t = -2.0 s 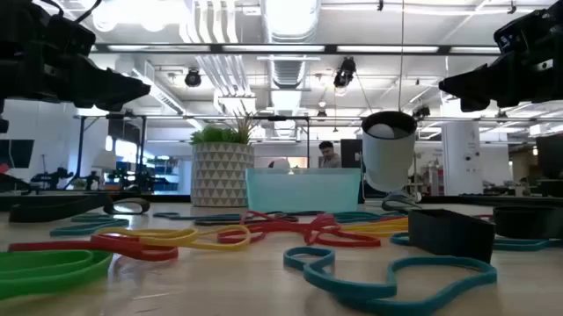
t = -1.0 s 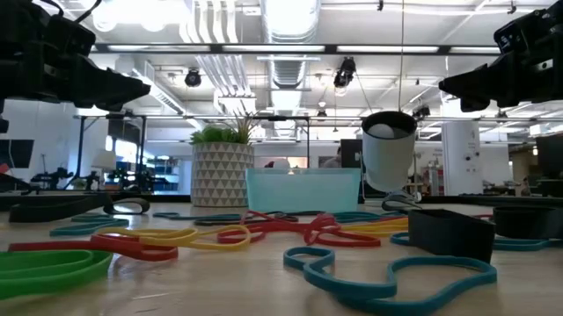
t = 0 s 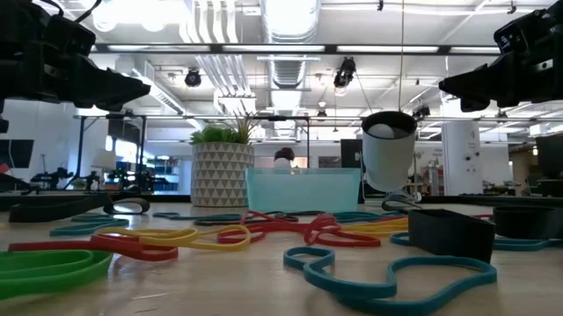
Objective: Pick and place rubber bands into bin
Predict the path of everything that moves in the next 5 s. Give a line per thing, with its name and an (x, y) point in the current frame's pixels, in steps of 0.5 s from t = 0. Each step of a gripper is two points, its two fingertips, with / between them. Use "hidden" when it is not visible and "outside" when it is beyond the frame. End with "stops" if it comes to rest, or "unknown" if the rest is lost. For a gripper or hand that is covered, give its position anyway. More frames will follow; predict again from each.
robot's left gripper: (151, 103)/(143, 100) (151, 103)/(143, 100) (151, 103)/(143, 100) (151, 103)/(143, 100) (152, 100)/(143, 98) (154, 59)/(147, 54) (144, 15)/(134, 1) (154, 35)/(144, 22) (165, 64)/(158, 52) (171, 82)/(164, 73) (174, 100)/(167, 92)
robot's right gripper: (443, 85)/(439, 86) (443, 85)/(439, 86) (442, 77)/(439, 81) (442, 75)/(439, 80) (442, 77)/(438, 80) (441, 99)/(438, 103) (439, 108)/(436, 111) (439, 72)/(435, 76) (422, 8)/(419, 12) (379, 104)/(378, 106) (391, 127)/(390, 127)

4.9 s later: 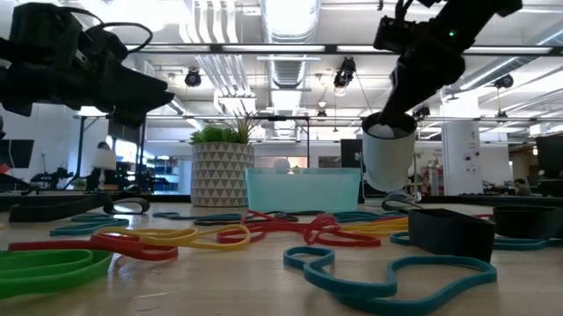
small black rubber band: (401, 203) (401, 203) (401, 203) (401, 203) (401, 203) (401, 203) (401, 203) (400, 203) (400, 202) (390, 180) (353, 132)
robot's left gripper: (173, 99)/(167, 90) (177, 100)/(172, 91) (182, 107)/(177, 98) stops
robot's right gripper: (382, 124)/(381, 124) (406, 157)/(404, 155) (407, 187)/(405, 182) (407, 196)/(405, 189) (404, 202)/(402, 196) (400, 202)/(400, 196) (400, 203)/(400, 198) (399, 201)/(399, 200) (399, 200)/(399, 200) (385, 171)/(385, 171) (343, 108)/(343, 108)

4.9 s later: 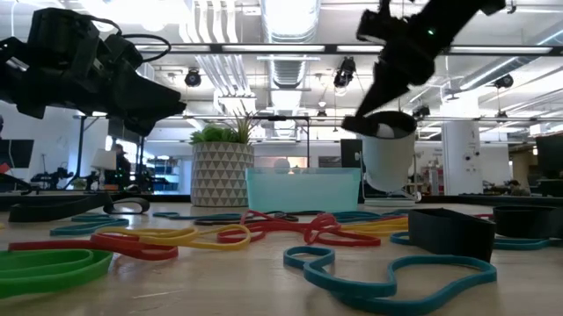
small black rubber band: (360, 126) (325, 156) hidden hidden hidden hidden hidden hidden hidden hidden hidden
small black rubber band: (127, 206) (127, 206) (127, 206) (127, 206) (127, 206) (127, 206) (132, 199) (189, 160) (260, 116) (298, 102) (300, 117)
robot's left gripper: (185, 107)/(180, 98) (186, 103)/(181, 94) (182, 120)/(176, 112) (165, 167)/(160, 163) (135, 190)/(127, 193) (130, 207)/(122, 211) (140, 195)/(138, 196) (182, 169)/(182, 170) (279, 78)/(279, 78) (299, 128)/(299, 128) (304, 129)/(304, 129)
robot's right gripper: (355, 115)/(355, 115) (320, 148)/(320, 148) (310, 124)/(311, 124) (363, 60)/(358, 63) (394, 62)/(385, 68) (396, 43)/(386, 51) (397, 48)/(389, 55) (398, 50)/(390, 56) (399, 52)/(391, 58) (399, 55)/(392, 60) (401, 60)/(394, 65)

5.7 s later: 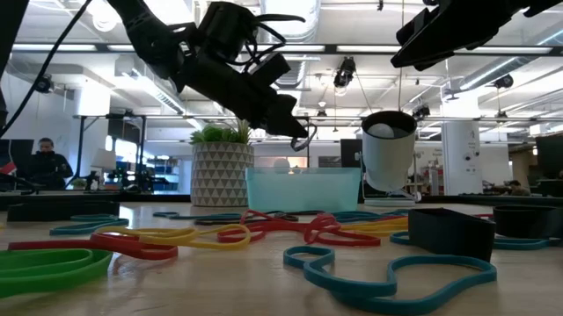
small black rubber band: (304, 137) (287, 193) (283, 205) stops
wide black rubber band: (530, 222) (530, 222) (530, 222) (530, 222) (533, 222) (533, 222) (531, 222) (530, 220) (530, 219) (489, 165) (445, 108)
robot's left gripper: (299, 131)/(303, 133) (281, 142)/(283, 145) (188, 132)/(185, 131) (156, 156)/(151, 154) (154, 168)/(149, 167) (158, 166)/(153, 164) stops
robot's right gripper: (400, 60)/(394, 64) (401, 62)/(395, 65) (408, 75)/(402, 79) (498, 124)/(488, 131) (530, 204)/(518, 209) (546, 204)/(522, 213) (546, 214)/(516, 222) (522, 201)/(499, 209) (534, 250)/(510, 251) (523, 223)/(522, 223) (474, 153)/(474, 153)

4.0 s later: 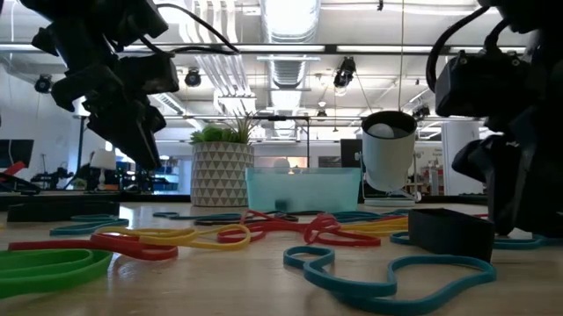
wide black rubber band: (530, 219) (486, 162) (442, 104) (367, 65) (321, 123) (305, 193) (304, 203) stops
large black rubber band: (63, 212) (63, 212) (63, 212) (63, 212) (63, 212) (63, 212) (63, 212) (63, 212) (63, 212) (71, 208) (183, 156)
robot's left gripper: (157, 168)/(153, 167) (158, 167)/(154, 166) (159, 167)/(154, 166) (167, 161)/(163, 160) (190, 143)/(186, 141) (189, 144)/(185, 142) (175, 156)/(171, 155) (122, 185)/(116, 187) (118, 202)/(109, 206) (113, 214)/(113, 215) (189, 147)/(189, 147)
robot's right gripper: (533, 251)/(509, 252) (521, 223)/(521, 223) (466, 142)/(466, 142) (343, 46)/(343, 46) (307, 121)/(307, 121) (295, 153)/(297, 152) (318, 141)/(316, 143) (361, 141)/(352, 146) (358, 118)/(349, 124) (364, 117)/(357, 122) (445, 103)/(429, 112)

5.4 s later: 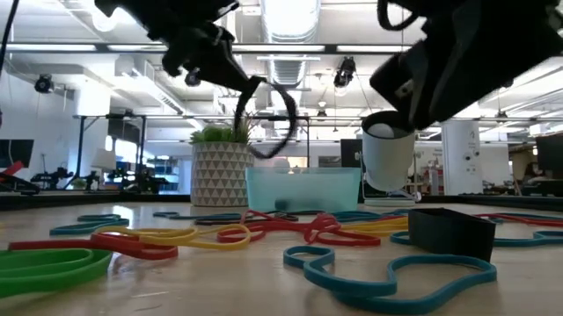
large black rubber band: (265, 118) (289, 119) (293, 165) (291, 183) (289, 200) stops
wide black rubber band: (451, 234) (451, 234) (451, 234) (455, 231) (458, 228) (460, 219) (407, 129) (356, 117) (325, 138) (317, 169) (312, 194)
robot's left gripper: (252, 90)/(252, 90) (281, 90)/(281, 90) (295, 134)/(295, 136) (286, 122)/(289, 128) (270, 107)/(272, 112) (249, 81)/(250, 84) (198, 112)/(193, 116) (164, 145)/(157, 149) (177, 133)/(169, 135) (182, 129)/(173, 130) (189, 155)/(178, 159)
robot's right gripper: (436, 121)/(421, 128) (427, 189)/(411, 192) (421, 180)/(403, 184) (424, 181)/(404, 185) (432, 225)/(413, 225) (421, 222)/(420, 222) (380, 124)/(380, 124) (346, 105)/(346, 105) (323, 133)/(323, 133) (317, 157)/(318, 156) (308, 147)/(313, 145)

